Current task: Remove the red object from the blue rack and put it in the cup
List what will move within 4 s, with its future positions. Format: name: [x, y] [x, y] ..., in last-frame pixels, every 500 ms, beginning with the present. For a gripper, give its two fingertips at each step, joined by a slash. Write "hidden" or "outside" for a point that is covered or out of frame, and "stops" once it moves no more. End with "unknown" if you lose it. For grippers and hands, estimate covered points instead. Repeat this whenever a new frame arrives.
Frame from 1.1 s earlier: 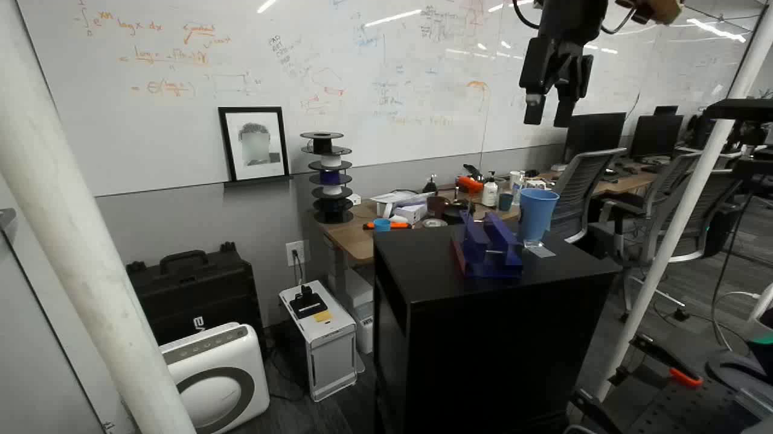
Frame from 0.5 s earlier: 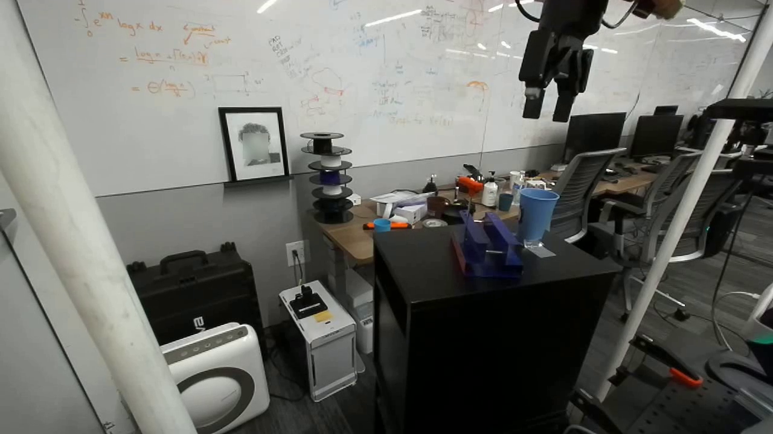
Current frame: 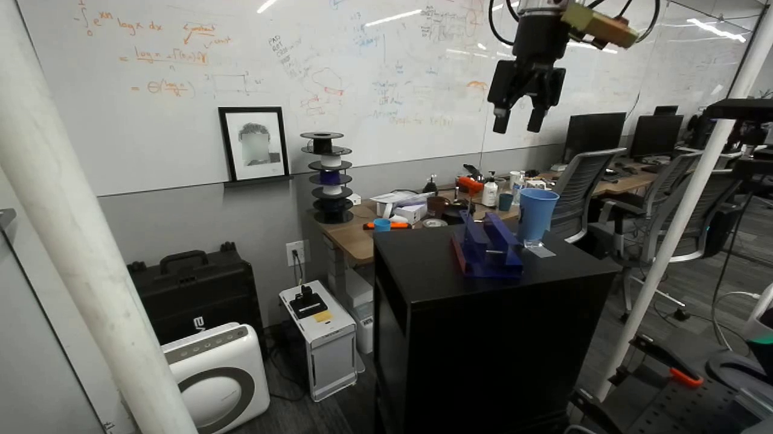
red T-handle hex key: [469, 200] [469, 200] [469, 200] [469, 196] [470, 192] [484, 155] [515, 132] [537, 149] [533, 180]
gripper: [532, 132]/[501, 134] [510, 162]/[479, 165] [487, 179]/[457, 182] [472, 196]/[459, 198] [472, 188]/[466, 189] [480, 148]/[474, 148] [522, 120]/[516, 121] [543, 142]/[536, 143] [548, 166]/[539, 167]

